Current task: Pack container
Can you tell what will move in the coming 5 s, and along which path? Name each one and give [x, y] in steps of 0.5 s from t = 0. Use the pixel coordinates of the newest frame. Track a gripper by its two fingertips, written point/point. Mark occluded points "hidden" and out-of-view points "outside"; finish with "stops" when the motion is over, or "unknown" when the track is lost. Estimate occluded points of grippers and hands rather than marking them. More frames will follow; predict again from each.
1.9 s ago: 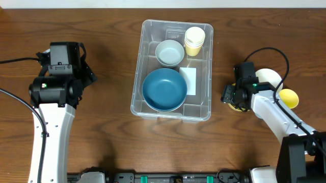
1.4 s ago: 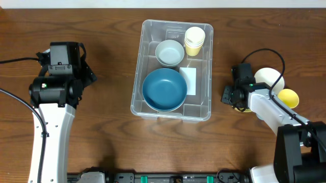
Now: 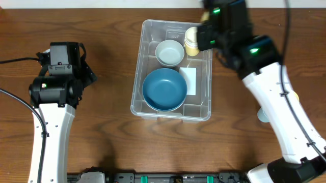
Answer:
yellow bowl: [216, 18] [201, 27] [185, 35] [182, 37] [181, 37] [181, 37] [178, 36] [175, 36] [170, 39] [169, 47] [169, 53]
robot's right gripper: [197, 27]/[198, 27] [169, 40]/[171, 39] [166, 43]/[168, 42] [157, 50]/[158, 50] [163, 49]/[164, 48] [170, 42]/[170, 42] [173, 37]/[173, 37] [160, 44]/[160, 44] [154, 48]/[154, 48] [149, 53]/[161, 44] [163, 42]/[177, 34]

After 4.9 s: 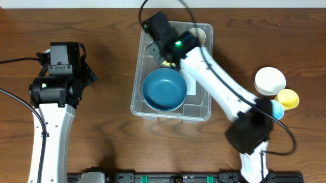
robot's right gripper: [159, 46]/[171, 38] [167, 47]/[167, 47] [166, 49]/[166, 49] [171, 50]/[171, 50] [173, 57]/[173, 57] [171, 52]/[171, 52] [168, 56]/[168, 56] [164, 62]/[164, 62] [208, 45]/[208, 45] [264, 53]/[279, 57] [249, 74]/[266, 80]

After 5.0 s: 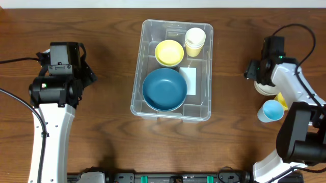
white bowl: [270, 81] [270, 85] [274, 75] hidden [173, 35] hidden [169, 52] stops
yellow cup: [286, 100] [289, 109] [298, 120] hidden [300, 123] [300, 123] [300, 123] [300, 123] hidden [300, 123] hidden
robot's right gripper: [249, 74]/[266, 80] [255, 82]/[257, 83] [261, 71]/[261, 71] [228, 23]/[228, 23] [158, 43]/[158, 43] [151, 52]/[165, 44] [183, 49]/[201, 41] [249, 57]/[271, 59] [248, 89]/[271, 95] [255, 99]/[272, 104] [255, 106]/[268, 110]

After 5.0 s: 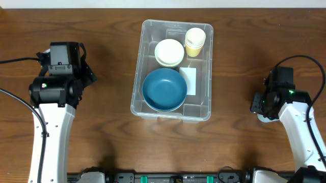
light blue cup: [270, 111] [270, 111] [273, 113] [268, 106] [239, 62] hidden hidden hidden hidden [191, 69] [191, 69]
robot's right gripper: [255, 106]/[268, 110] [260, 108]/[271, 112] [265, 110]/[266, 110] [260, 105]/[260, 105] [235, 51]/[235, 51] [194, 50]/[194, 50] [188, 59]/[188, 59] [184, 66]/[184, 66] [180, 69]/[188, 67] [203, 64]/[214, 62] [268, 86]/[281, 92]

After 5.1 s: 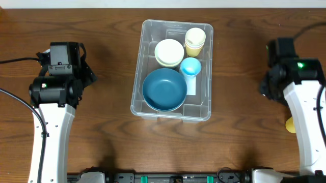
yellow cup: [300, 123] [300, 123] [300, 123] [300, 123] [300, 123] [299, 123] [289, 112] hidden hidden hidden hidden
robot's right gripper: [273, 93]/[286, 99] [288, 108]/[299, 117] [295, 106]/[305, 116] [294, 110]/[307, 123] [292, 108]/[304, 121] [288, 115]/[292, 119] [284, 110]/[284, 110] [244, 55]/[244, 56] [188, 43]/[189, 43] [183, 58]/[183, 58] [176, 65]/[186, 62]

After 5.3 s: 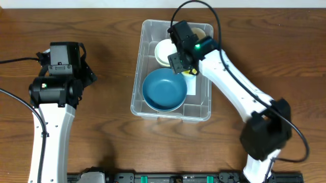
robot's right gripper: [175, 64]/[193, 59] [203, 47]/[229, 43] [275, 108]/[314, 107] [304, 149]/outside [321, 177]/outside [316, 178]/outside [262, 139]/[296, 126] [228, 115]/[256, 107] [219, 109]/[245, 99] [214, 107]/[239, 99] [215, 107]/[240, 101]

